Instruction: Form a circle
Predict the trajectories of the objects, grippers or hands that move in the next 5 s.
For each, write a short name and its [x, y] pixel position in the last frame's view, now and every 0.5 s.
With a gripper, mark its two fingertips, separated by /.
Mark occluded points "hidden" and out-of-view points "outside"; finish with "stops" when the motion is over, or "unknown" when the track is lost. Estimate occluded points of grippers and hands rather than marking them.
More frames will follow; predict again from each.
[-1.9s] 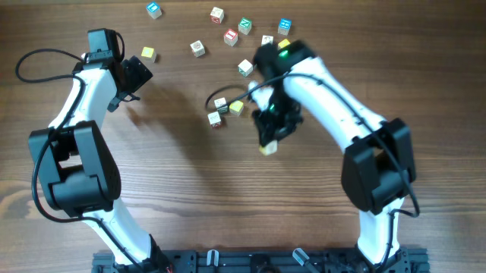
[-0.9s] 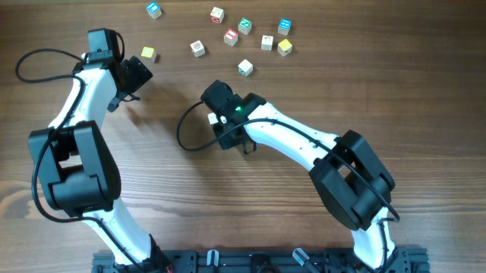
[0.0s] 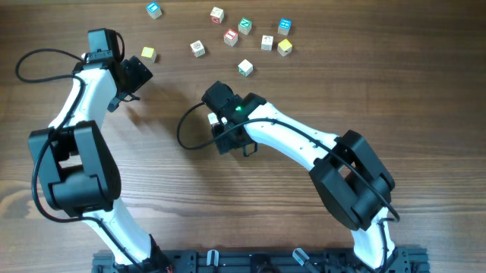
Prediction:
robot's right gripper: [223, 143]/[243, 136] [230, 137]/[240, 135] [227, 134]/[237, 132] [227, 132]/[237, 130] [224, 131]/[238, 129] [224, 131]/[236, 128] [225, 130]/[235, 128] [222, 131]/[238, 126] [244, 94]/[266, 91] [253, 98]/[258, 98] [244, 142]/[244, 142]

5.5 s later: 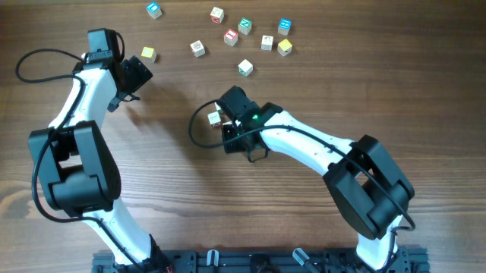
robot's right gripper: [234, 143]/[234, 143] [231, 141]/[231, 141] [229, 138]/[229, 138] [229, 139]/[229, 139] [228, 138]/[229, 137] [230, 139]/[230, 139] [261, 112]/[269, 111] [275, 114]/[286, 113] [271, 52]/[292, 51] [247, 47]/[277, 45] [236, 65]/[258, 69]

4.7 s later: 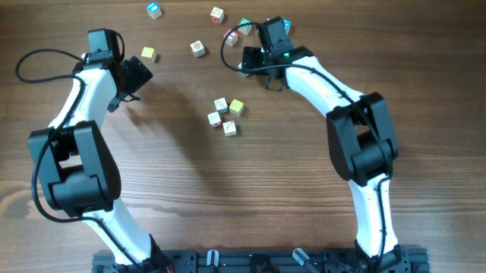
robot's right gripper: [244, 60]/[271, 62] [245, 68]/[264, 72] [255, 66]/[263, 65] [277, 62]/[286, 60] [269, 124]/[277, 122] [252, 125]/[261, 120] [250, 136]/[266, 128] [252, 135]/[272, 126] [259, 122]/[260, 122] [253, 132]/[269, 126] [248, 132]/[263, 125]

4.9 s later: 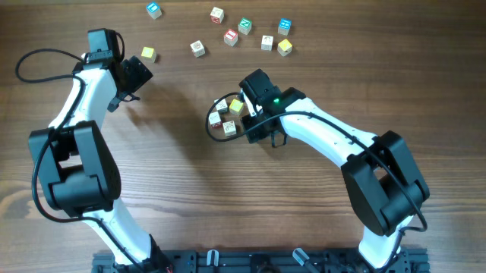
robot's right gripper: [248, 132]/[263, 125] [250, 130]/[263, 124] [250, 130]/[263, 124] [253, 128]/[261, 125] [244, 122]/[252, 119] [243, 122]/[251, 118] [242, 122]/[252, 118] [240, 119]/[252, 114] [255, 109]/[262, 108] [253, 116]/[259, 115] [250, 113]/[257, 113]

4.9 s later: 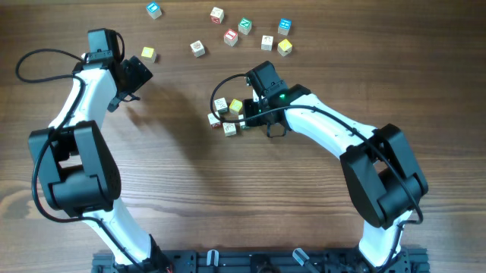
robot's right gripper: [249, 114]/[255, 114] [250, 115]/[257, 114] [253, 109]/[258, 109] [254, 115]/[255, 115] [252, 114]/[253, 114] [252, 112]/[252, 112] [255, 115]/[256, 115] [252, 114]/[253, 114] [250, 114]/[252, 113] [260, 131]/[262, 131] [251, 128]/[252, 128]

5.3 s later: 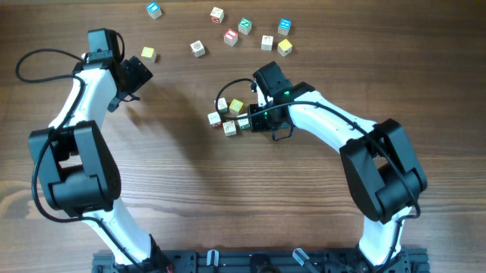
robot's right gripper: [254, 124]/[256, 124] [250, 130]/[252, 129] [251, 123]/[253, 123] [255, 115]/[265, 113] [242, 120]/[253, 108] [239, 124]/[250, 112] [242, 122]/[251, 113] [243, 123]/[253, 113] [242, 124]/[249, 117] [241, 125]/[251, 113] [240, 122]/[250, 111]

